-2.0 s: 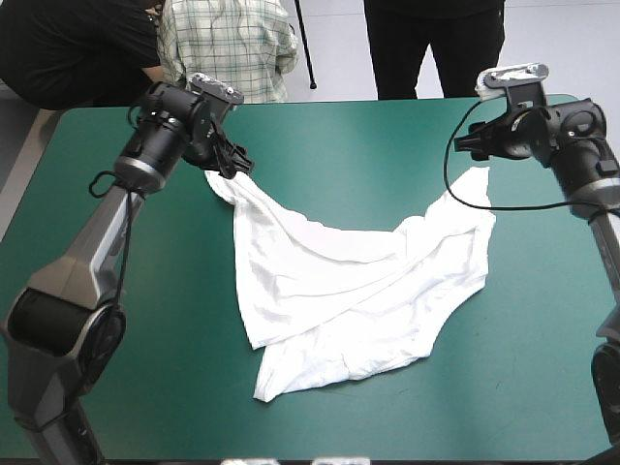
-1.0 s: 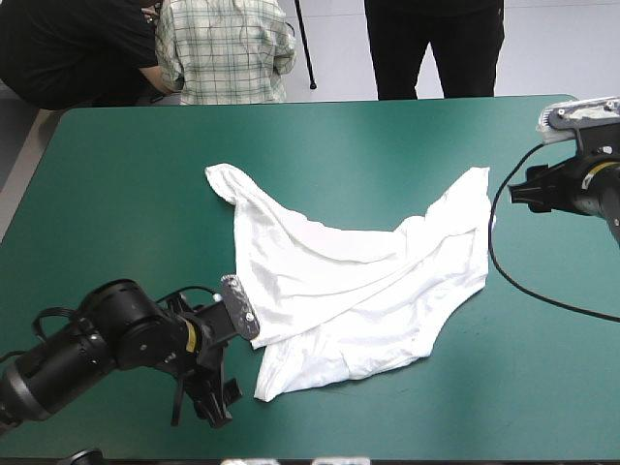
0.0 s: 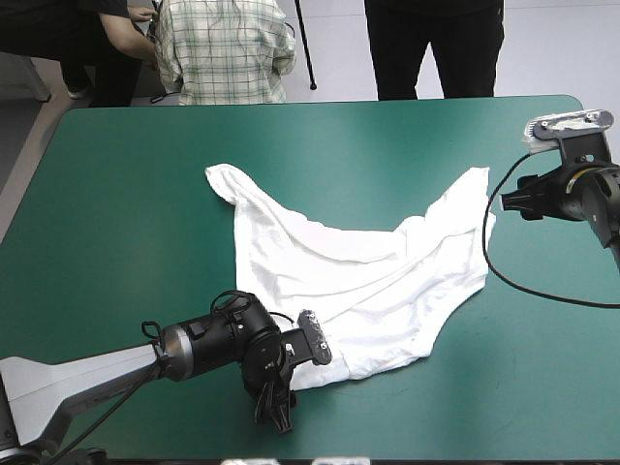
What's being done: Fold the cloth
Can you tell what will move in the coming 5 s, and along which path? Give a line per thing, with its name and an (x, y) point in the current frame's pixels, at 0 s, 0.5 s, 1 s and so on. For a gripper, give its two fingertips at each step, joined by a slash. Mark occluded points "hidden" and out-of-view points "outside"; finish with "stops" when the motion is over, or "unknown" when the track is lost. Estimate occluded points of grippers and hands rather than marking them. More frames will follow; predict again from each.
white T-shirt: (353, 283) (353, 285) (353, 287) (359, 245) (358, 204) (354, 216) (363, 226) (360, 239) (352, 244) (345, 250) (346, 257)
left gripper: (268, 408)/(292, 394) (273, 405)/(292, 396) (280, 400)/(288, 397) (258, 283)/(262, 280) (148, 108)/(152, 102) (62, 52)/(66, 45) (85, 43)/(88, 37) (248, 78)/(252, 76) (259, 104)/(264, 102) (270, 129)/(275, 127) (246, 143)/(273, 131)
right gripper: (527, 219)/(518, 184) (496, 241)/(487, 218) (481, 246)/(477, 236) (505, 177)/(503, 173) (573, 83)/(571, 77) (612, 65)/(609, 58) outside (477, 47)/(475, 41) (451, 90)/(449, 86) (426, 133)/(423, 130) (467, 132)/(456, 108)

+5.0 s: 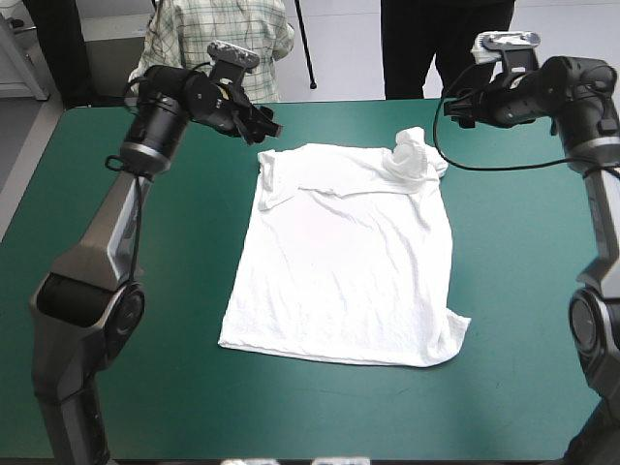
white T-shirt: (346, 257) (346, 257) (346, 257) (346, 257) (346, 257) (346, 257) (346, 257) (343, 253) (321, 221) (299, 190) (322, 180)
left gripper: (248, 139)/(276, 128) (207, 200)/(231, 186) (217, 338)/(241, 315) (228, 350)/(250, 330) (239, 338)/(243, 335) (239, 338)/(243, 335) (239, 338)/(243, 335) (233, 324)/(237, 321) (186, 215)/(190, 210) (139, 105)/(143, 99) outside
right gripper: (465, 127)/(454, 104) (495, 212)/(486, 178) (489, 265)/(473, 229) (491, 304)/(475, 272) (467, 325)/(450, 298) (458, 327)/(445, 308) (454, 329)/(450, 322) (457, 311)/(455, 307) (500, 196)/(499, 191) (543, 82)/(542, 75) outside

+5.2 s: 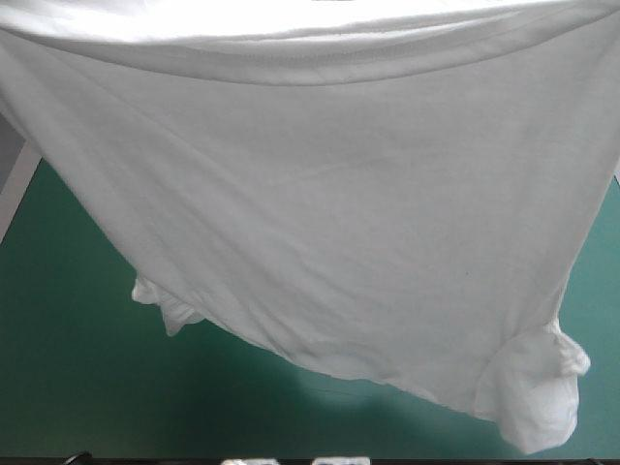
white T-shirt: (334, 180) (321, 173) (325, 122) (327, 82) (329, 161) (324, 234) (325, 264) (324, 269) stops
left gripper: outside outside outside outside (218, 177)/(223, 175) (200, 340)/(204, 336) (200, 397)/(204, 393) (198, 404)/(205, 395) (191, 392)/(213, 363) (198, 325)/(223, 305) (206, 259)/(233, 247)
right gripper: outside outside outside outside (457, 161)/(454, 157) (456, 322)/(453, 318) (465, 376)/(462, 372) (470, 375)/(464, 364) (474, 336)/(458, 303) (466, 296)/(452, 266) (457, 256)/(445, 229)

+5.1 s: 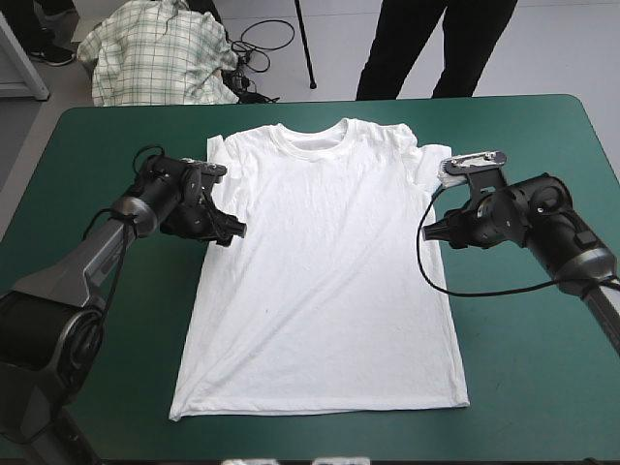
white T-shirt: (324, 270) (324, 270) (324, 270) (323, 269) (321, 262) (319, 255) (317, 234) (326, 217) (326, 186) (327, 155) (332, 160)
left gripper: (207, 243)/(235, 233) (220, 245)/(231, 242) (225, 246)/(230, 245) (223, 242)/(228, 241) (218, 223)/(223, 222) (211, 204)/(216, 202) (179, 171)/(183, 168) (162, 161)/(167, 157) (182, 131)/(187, 128) (202, 101)/(207, 98) (218, 127)/(223, 125)
right gripper: (455, 247)/(444, 220) (443, 228)/(431, 205) (433, 228)/(425, 214) (428, 233)/(425, 229) (434, 217)/(431, 214) (441, 201)/(438, 197) (460, 156)/(457, 152) (487, 127)/(485, 122) (473, 113)/(471, 109) (460, 99)/(457, 95) (452, 132)/(449, 128)

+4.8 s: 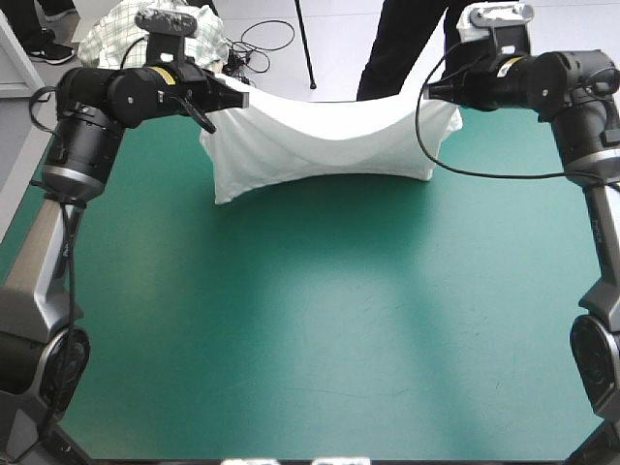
white T-shirt: (327, 138) (339, 190) (339, 231) (340, 261) (341, 271) stops
left gripper: (213, 83)/(218, 81) (225, 187)/(230, 184) (227, 275)/(232, 272) (221, 318)/(226, 315) (212, 299)/(223, 287) (200, 257)/(221, 230) (195, 268)/(216, 239) (193, 266)/(214, 236) (190, 265)/(212, 235) (190, 265)/(212, 235) (195, 261)/(217, 233)
right gripper: (452, 91)/(449, 87) (451, 186)/(448, 182) (460, 256)/(457, 252) (469, 308)/(466, 304) (478, 295)/(473, 281) (489, 253)/(479, 224) (481, 270)/(472, 250) (473, 265)/(470, 261) (432, 247)/(429, 243) (426, 262)/(418, 253) (445, 245)/(430, 223)

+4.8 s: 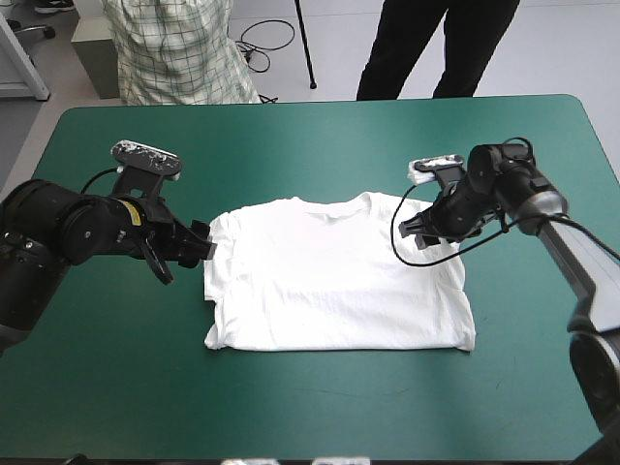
left gripper: (189, 264)/(211, 234) (204, 255)/(226, 231) (211, 252)/(234, 237) (215, 257)/(231, 252) (219, 253)/(226, 250) (256, 258)/(261, 256) (277, 256)/(289, 251) (270, 241)/(295, 232) (221, 263)/(243, 239) (203, 334)/(222, 310) (210, 350)/(229, 328)
right gripper: (427, 248)/(413, 230) (469, 241)/(454, 213) (496, 237)/(480, 203) (494, 239)/(477, 203) (488, 240)/(471, 205) (486, 240)/(469, 205) (488, 241)/(471, 206) (491, 242)/(474, 206) (498, 268)/(483, 230) (505, 319)/(492, 282) (505, 327)/(491, 290)

